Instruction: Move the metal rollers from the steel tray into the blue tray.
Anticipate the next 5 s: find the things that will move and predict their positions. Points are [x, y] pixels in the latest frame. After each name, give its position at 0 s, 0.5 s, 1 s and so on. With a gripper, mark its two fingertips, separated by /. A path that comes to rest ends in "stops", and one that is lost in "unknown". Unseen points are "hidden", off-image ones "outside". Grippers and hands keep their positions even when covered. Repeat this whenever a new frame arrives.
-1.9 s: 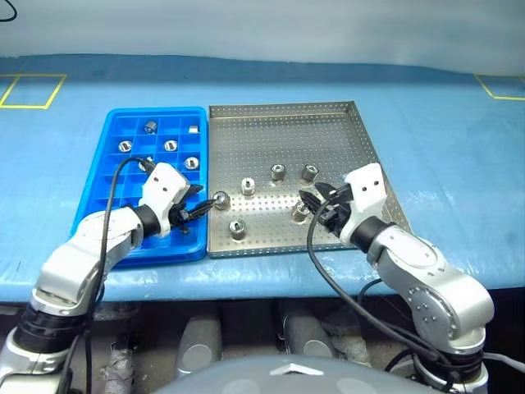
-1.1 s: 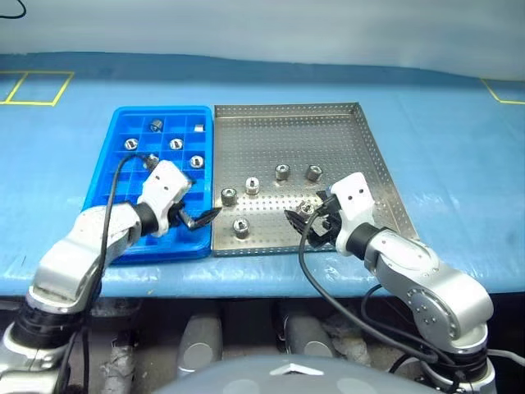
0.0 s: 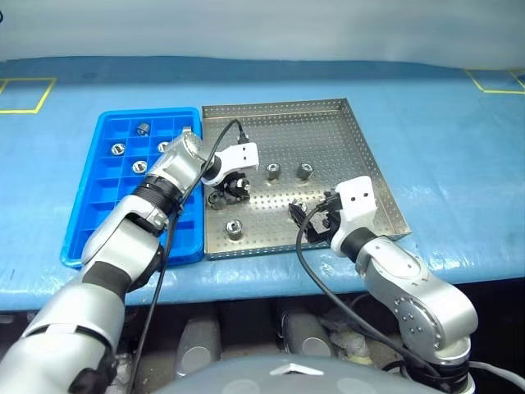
metal roller: [244, 186] [209, 146] [136, 173] [117, 159] hidden hidden hidden hidden hidden hidden hidden
metal roller: [217, 199] [217, 199] [236, 196] [243, 195] [239, 195] [233, 196] [226, 197] [219, 198] [218, 191] [225, 188] [230, 187]
metal roller: [234, 229] [234, 229] [250, 225] [255, 225] [253, 225] [247, 226] [239, 228] [235, 229] [232, 229] [236, 228] [240, 228]
metal roller: [273, 172] [273, 172] [291, 174] [299, 175] [296, 174] [289, 173] [281, 172] [274, 171] [271, 171] [276, 172] [281, 172]
metal roller: [298, 209] [300, 209] [313, 213] [320, 214] [317, 213] hidden hidden hidden hidden hidden hidden
metal roller: [304, 171] [304, 171] [323, 175] [331, 178] [327, 177] [320, 174] [312, 172] [305, 170] [302, 169] [307, 171] [312, 172]
left gripper: [248, 195]/[244, 176] [220, 153]/[210, 137] [146, 176]/[131, 166] [127, 159]/[109, 155] [144, 159]/[114, 153] [198, 158]/[167, 138] [226, 194]/[222, 164] [221, 212]/[227, 185] [233, 188]/[232, 173] [230, 162]/[221, 155] [235, 169]/[227, 148]
right gripper: [289, 204]/[323, 192] [275, 195]/[310, 181] [228, 203]/[256, 178] [216, 211]/[242, 182] [221, 208]/[249, 182] [228, 204]/[257, 179] [236, 198]/[267, 178] [239, 193]/[271, 175] [242, 190]/[276, 174] [237, 191]/[271, 174] [232, 194]/[264, 175]

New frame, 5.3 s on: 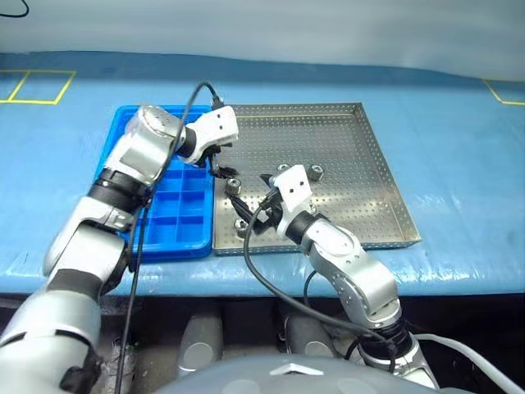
metal roller: hidden hidden [103, 196] hidden hidden [138, 178] hidden hidden hidden [105, 195] [103, 196]
metal roller: [233, 186] [225, 188] [220, 189] [234, 161] [193, 134] [147, 178] [148, 194] [155, 197] hidden hidden hidden
metal roller: [242, 227] [236, 229] [231, 229] [232, 227] [235, 226] [249, 224] [252, 222] [249, 222] [241, 224] [234, 225] [237, 220]
metal roller: [284, 172] [275, 171] [269, 171] [271, 169] [277, 170] [294, 172] [296, 172] [291, 171] [283, 170] [276, 169] [271, 168]
metal roller: [309, 212] hidden hidden hidden hidden [315, 210] [314, 210] [310, 209] [302, 208] [294, 206] [291, 206]
metal roller: [315, 172] [307, 171] [300, 169] [301, 168] [305, 169] [323, 174] [326, 174] [321, 173] [312, 171] [303, 169] [299, 168]
left gripper: [239, 173]/[231, 144] [229, 193]/[229, 163] [218, 203]/[224, 176] [238, 170]/[235, 150] [203, 141]/[189, 126] [158, 179]/[140, 171] [168, 176]/[138, 168] [188, 178]/[158, 165] [202, 207]/[193, 186] [217, 236]/[228, 208] [232, 231]/[241, 211]
right gripper: [229, 196]/[260, 175] [235, 193]/[269, 175] [241, 190]/[276, 174] [241, 190]/[275, 174] [236, 192]/[269, 175] [219, 202]/[248, 179] [217, 203]/[246, 181] [225, 206]/[255, 185] [240, 214]/[272, 194] [255, 222]/[289, 203] [258, 219]/[291, 202]

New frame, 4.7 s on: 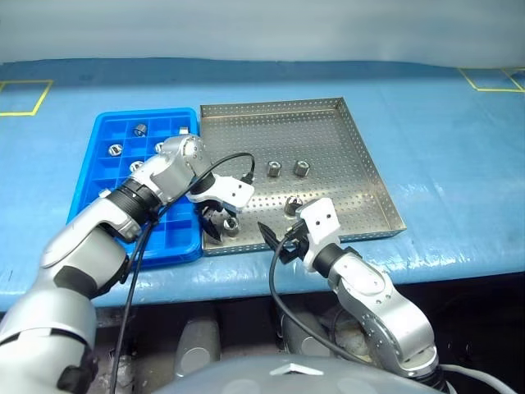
metal roller: [105, 195] [103, 196] hidden [140, 177] hidden hidden [134, 180] [128, 183] [122, 186] [142, 177] [155, 171]
metal roller: hidden hidden [138, 213] [159, 202] hidden hidden [153, 205] [148, 208] [144, 211] [160, 202] [172, 197]
metal roller: [231, 226] [233, 208] [194, 169] [124, 186] [123, 204] [122, 221] [117, 228] [114, 231] [111, 235] hidden hidden
metal roller: [274, 169] [271, 168] [280, 170] [302, 173] [302, 173] [302, 173] [295, 172] [290, 171] [285, 170] [234, 163] [209, 166]
metal roller: [293, 206] [290, 206] hidden [317, 213] hidden hidden [312, 212] [307, 211] [303, 209] [320, 214] [331, 217]
metal roller: [301, 168] [299, 168] [308, 171] [330, 176] [331, 176] [332, 176] hidden hidden hidden [343, 181] [346, 182]
left gripper: [221, 241]/[235, 213] [232, 216]/[235, 200] [203, 174]/[187, 162] [141, 181]/[120, 175] [172, 177]/[143, 170] [203, 173]/[166, 165] [227, 178]/[189, 165] [243, 190]/[207, 177] [258, 203]/[225, 188] [212, 202]/[174, 194] [190, 203]/[150, 199]
right gripper: [258, 222]/[292, 204] [256, 218]/[289, 200] [241, 220]/[269, 196] [213, 224]/[236, 193] [236, 202]/[265, 180] [259, 179]/[293, 166] [273, 171]/[302, 163] [275, 170]/[297, 163] [277, 170]/[292, 163] [227, 166]/[241, 156] [202, 170]/[216, 160]

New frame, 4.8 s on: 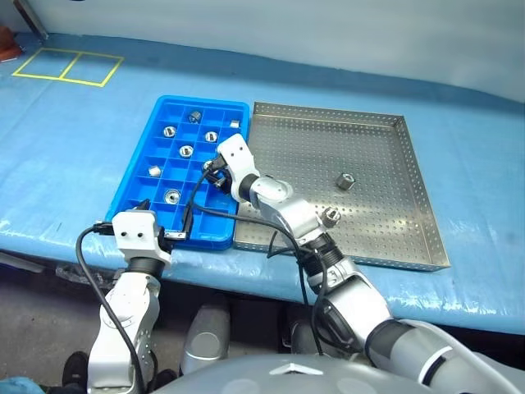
metal roller: [154, 172] [155, 171] [156, 171] [175, 164] [196, 156] [205, 154] [208, 154] [163, 170] [119, 186] stops
metal roller: [171, 197] [172, 197] [173, 196] [189, 189] [206, 180] [217, 176] [218, 177] [179, 190] [140, 204] stops
metal roller: hidden hidden [139, 212] [155, 202] [173, 193] [182, 190] [184, 190] [144, 213] [104, 236] stops
metal roller: [210, 167] [208, 164] [205, 161] [207, 149] [212, 139] [233, 153] [250, 168] [208, 175] [166, 181] stops
metal roller: [331, 217] [331, 217] [331, 218] [348, 227] [366, 237] [373, 240] [375, 241] [339, 225] [304, 209] stops
metal roller: [345, 181] [346, 182] [346, 182] [367, 192] [389, 202] [399, 207] [399, 208] [357, 190] [314, 172] stops
left gripper: [190, 203]/[149, 199] [191, 204]/[150, 200] [191, 205]/[151, 202] [185, 205]/[142, 204] [183, 204]/[139, 203] [187, 200]/[145, 200] [189, 203]/[148, 200] [214, 194]/[176, 187] [240, 185]/[204, 174] [238, 187]/[202, 176] [236, 189]/[200, 179]
right gripper: [203, 172]/[217, 161] [201, 168]/[215, 158] [198, 165]/[212, 154] [199, 152]/[215, 142] [204, 142]/[220, 132] [225, 156]/[240, 146] [231, 164]/[259, 154] [276, 184]/[306, 178] [321, 204]/[353, 202] [304, 204]/[333, 198] [286, 209]/[313, 196]

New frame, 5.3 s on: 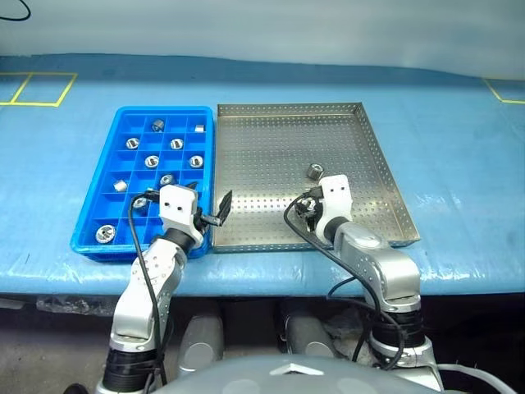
metal roller: [121, 185] [136, 178] [161, 168] [175, 163] [169, 165] [126, 184] [116, 189] [117, 188] [126, 183] [141, 176] [166, 168]
metal roller: [141, 204] hidden [177, 189] [189, 185] [185, 186] [146, 203] [137, 207] [139, 205] hidden [160, 196] [182, 189]
metal roller: [106, 234] [120, 223] [143, 209] [154, 204] hidden [101, 239] [101, 238] [103, 237] [110, 231] hidden hidden
metal roller: [167, 181] [182, 177] [204, 171] [217, 169] [212, 170] [172, 180] hidden hidden hidden [182, 176] hidden
metal roller: [306, 206] [264, 176] [232, 179] [237, 195] [229, 198] hidden hidden hidden hidden [203, 205] hidden
metal roller: [315, 172] hidden [353, 184] [366, 190] hidden [314, 171] [314, 171] [316, 172] [264, 159] [221, 164] [218, 177]
left gripper: [231, 190]/[196, 181] [200, 194]/[160, 193] [183, 202]/[140, 200] [186, 198]/[142, 196] [203, 187]/[162, 180] [235, 177]/[198, 167] [241, 176]/[205, 165] [239, 176]/[203, 165] [211, 184]/[172, 178] [183, 196]/[142, 195] [173, 197]/[130, 199]
right gripper: [296, 206]/[313, 197] [253, 175]/[269, 165] [216, 179]/[236, 167] [212, 191]/[242, 176] [276, 157]/[309, 155] [308, 156]/[339, 161] [309, 165]/[334, 166] [306, 171]/[325, 166] [252, 160]/[273, 150] [207, 168]/[229, 154] [205, 182]/[226, 168]

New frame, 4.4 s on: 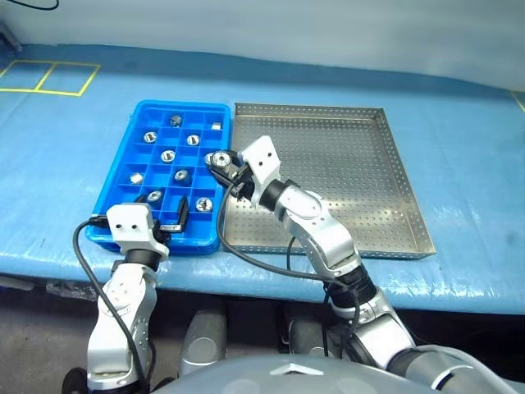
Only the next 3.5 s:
metal roller: [136, 178] [161, 170] [186, 161] [200, 156] [197, 157] hidden [121, 185] [121, 185]
metal roller: [155, 198] [177, 190] [200, 183] [213, 178] [210, 179] hidden [140, 204] [140, 204]
metal roller: hidden hidden hidden [177, 194] [174, 195] [143, 211] [114, 228] [105, 234]
metal roller: [182, 176] hidden hidden [240, 165] [237, 166] [206, 171] hidden hidden
metal roller: [203, 205] hidden hidden hidden hidden [212, 203] [200, 207] [192, 209]
metal roller: [221, 162] [218, 174] [215, 187] [219, 196] [220, 210] [190, 221] hidden hidden
left gripper: [185, 195]/[144, 194] [175, 197]/[132, 198] [165, 198]/[120, 202] [163, 197]/[117, 200] [173, 190]/[128, 192] [193, 176]/[152, 170] [210, 170]/[172, 158] [216, 171]/[178, 158]
right gripper: [208, 165]/[230, 152] [206, 179]/[227, 165] [204, 193]/[224, 178] [208, 201]/[229, 184] [206, 210]/[232, 185] [250, 193]/[281, 172] [284, 187]/[318, 173] [290, 190]/[326, 178]

